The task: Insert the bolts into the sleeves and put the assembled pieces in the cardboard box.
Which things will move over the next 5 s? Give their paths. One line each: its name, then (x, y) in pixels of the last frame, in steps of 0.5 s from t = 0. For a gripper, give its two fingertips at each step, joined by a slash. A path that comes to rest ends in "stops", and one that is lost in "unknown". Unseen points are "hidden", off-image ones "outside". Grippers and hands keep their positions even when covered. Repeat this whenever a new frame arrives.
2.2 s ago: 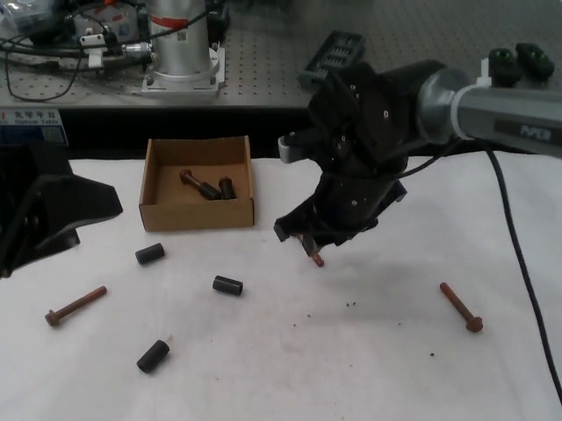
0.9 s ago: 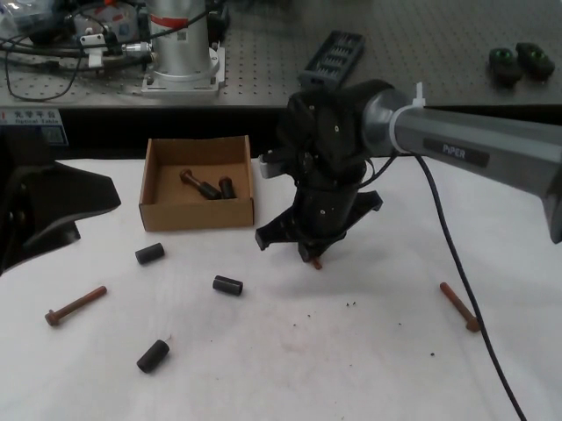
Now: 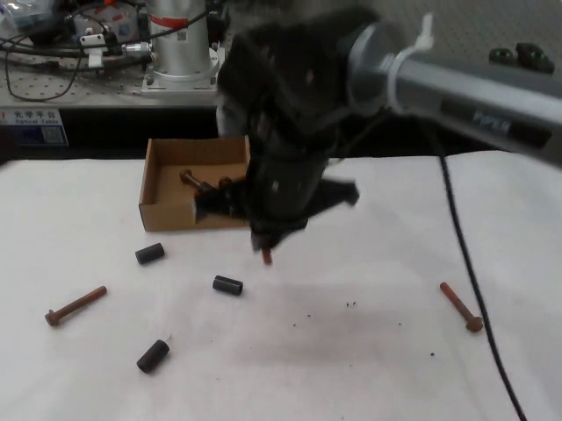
rusty bolt: (261, 235) (201, 343) (183, 365) (191, 373) (196, 393) (196, 393) (196, 393) (196, 393) (196, 393) (196, 393) (202, 394)
left gripper: outside outside outside outside outside outside outside (164, 391)/(213, 385) (162, 400)/(209, 396) (173, 407)/(213, 400) (193, 403)/(212, 401)
right gripper: (257, 249)/(270, 246) (197, 356)/(211, 353) (176, 378)/(192, 375) (203, 363)/(226, 359) (241, 346)/(278, 337) (318, 341)/(340, 325) (395, 336)/(402, 314) (441, 333)/(439, 307) (439, 330)/(437, 304) (437, 325)/(434, 299) (434, 323)/(431, 300)

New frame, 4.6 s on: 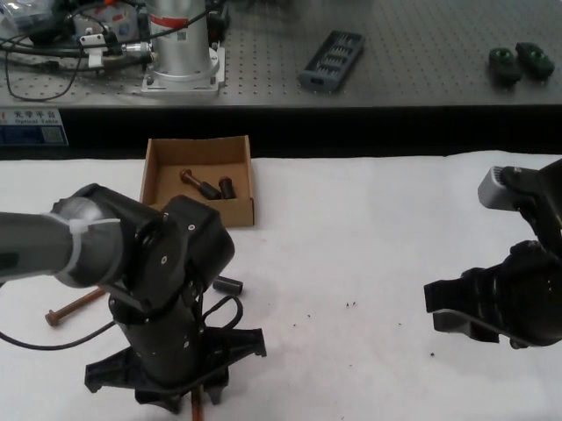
rusty bolt: (196, 393) (204, 395) (146, 322) (89, 250) (81, 237) (87, 242) (76, 253) (52, 251) (108, 181) (259, 163) (286, 163)
black sleeve: (227, 285) (227, 285) (227, 285) (227, 285) (227, 285) (227, 285) (227, 285) hidden hidden (314, 245) (318, 266)
left gripper: (177, 411)/(216, 403) (197, 401)/(211, 400) (152, 330)/(157, 323) (108, 259)/(103, 246) (104, 247)/(97, 233) (110, 251)/(103, 237) (100, 263)/(94, 249) (79, 262)/(71, 247) (132, 191)/(123, 176) (275, 169)/(269, 157) (301, 170)/(296, 157)
right gripper: (436, 325)/(434, 298) (433, 323)/(430, 300) (367, 302)/(362, 278) (302, 281)/(294, 255) (259, 280)/(252, 253) (233, 288)/(229, 261) (226, 295)/(228, 273) (233, 280)/(236, 265) (270, 240)/(271, 227) (312, 268)/(312, 253) (315, 288)/(315, 273)

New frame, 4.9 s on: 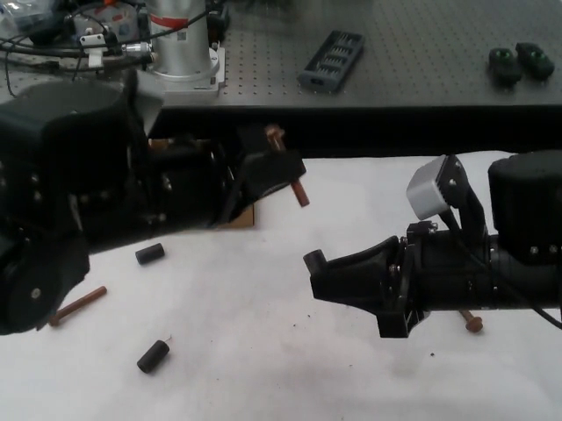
rusty bolt: (287, 165) (284, 157) (283, 152) (290, 162) (282, 161) (285, 174) (286, 185) (287, 190) (289, 195) (296, 200) (304, 204)
black sleeve: (318, 267) (316, 262) (314, 258) (310, 256) (307, 257) (299, 242) (298, 241) (296, 239) (296, 232) (299, 214) (302, 196)
left gripper: (302, 171)/(297, 159) (299, 164)/(293, 152) (297, 160)/(292, 149) (305, 173)/(301, 160) (297, 171)/(294, 159) (299, 184)/(296, 172) (299, 195)/(297, 182) (299, 200)/(298, 187) (298, 202)/(296, 188) (287, 189)/(285, 175) (275, 175)/(274, 161)
right gripper: (315, 289)/(315, 274) (313, 284)/(314, 268) (311, 280)/(313, 264) (306, 278)/(308, 262) (303, 278)/(305, 262) (296, 263)/(298, 248) (294, 262)/(296, 247) (293, 260)/(295, 244) (292, 254)/(295, 238) (295, 235)/(298, 219) (298, 216)/(301, 201)

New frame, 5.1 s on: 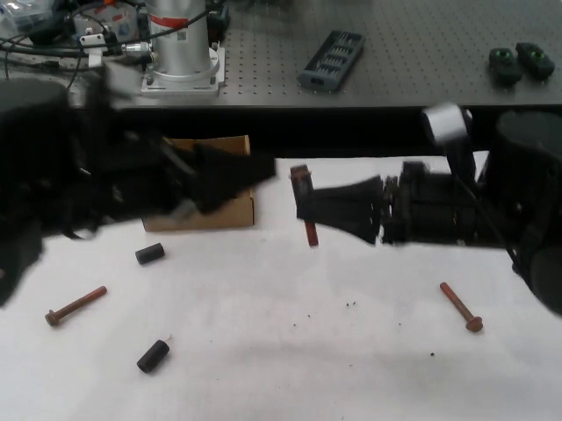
rusty bolt: (306, 205) (259, 163) (200, 170) (193, 177) (203, 166) (184, 180) (162, 196) stops
black sleeve: (303, 192) (256, 153) (196, 161) (189, 166) (199, 155) (182, 173) (162, 195) stops
left gripper: (273, 173)/(271, 158) (172, 157)/(169, 140) (107, 176)/(103, 157) (66, 193)/(60, 171) (40, 217)/(34, 195) (37, 220)/(31, 197) (39, 218)/(32, 195) outside outside (80, 306)/(81, 289) (110, 298)/(115, 274)
right gripper: (299, 212)/(301, 197) (253, 167)/(256, 155) (192, 171)/(196, 160) (185, 177)/(188, 165) (192, 165)/(197, 153) (221, 185)/(242, 178) (235, 222)/(274, 219) (181, 286)/(224, 279) (241, 281)/(280, 272) (367, 270)/(405, 259) (426, 327)/(465, 319)

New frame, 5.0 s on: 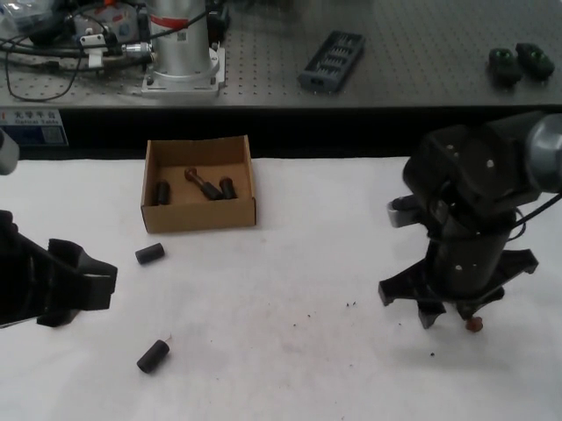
rusty bolt: (462, 308) (462, 308) (462, 308) (450, 308) (423, 314) (411, 347) (400, 380) (391, 407) stops
left gripper: (110, 298)/(115, 274) (107, 296)/(111, 272) (103, 311)/(107, 286) (101, 319)/(104, 295) (101, 318)/(105, 294) (102, 314)/(106, 290) (104, 310)/(107, 287) (103, 306)/(107, 283) (96, 303)/(101, 277) (90, 300)/(96, 272) (90, 300)/(96, 272)
right gripper: (426, 327)/(465, 319) (453, 317)/(481, 310) (457, 322)/(475, 316) (448, 321)/(459, 314) (423, 320)/(432, 311) (405, 356)/(425, 350) (387, 392)/(418, 390) (372, 419)/(412, 419) (368, 408)/(406, 419) (364, 396)/(400, 419) (378, 397)/(405, 417)

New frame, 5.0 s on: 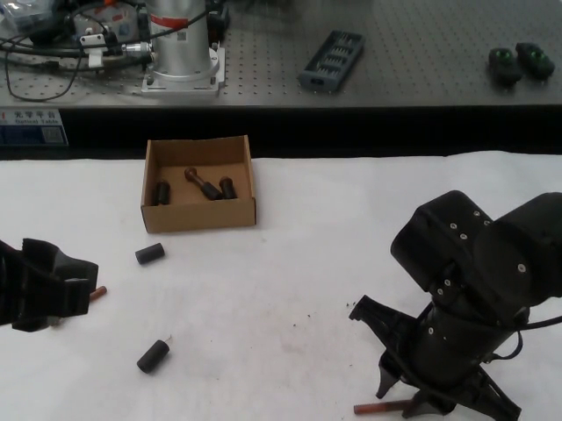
rusty bolt: (391, 406) (391, 405) (389, 401) (383, 393) (377, 386) (371, 378) stops
right gripper: (378, 397)/(405, 417) (384, 403)/(408, 419) (386, 401)/(408, 416) (382, 387)/(404, 403) (377, 374)/(401, 391) (370, 373)/(394, 389) (378, 362)/(401, 379) (374, 353)/(397, 372) (362, 356)/(383, 374) (362, 365)/(378, 379) (361, 374)/(372, 385)

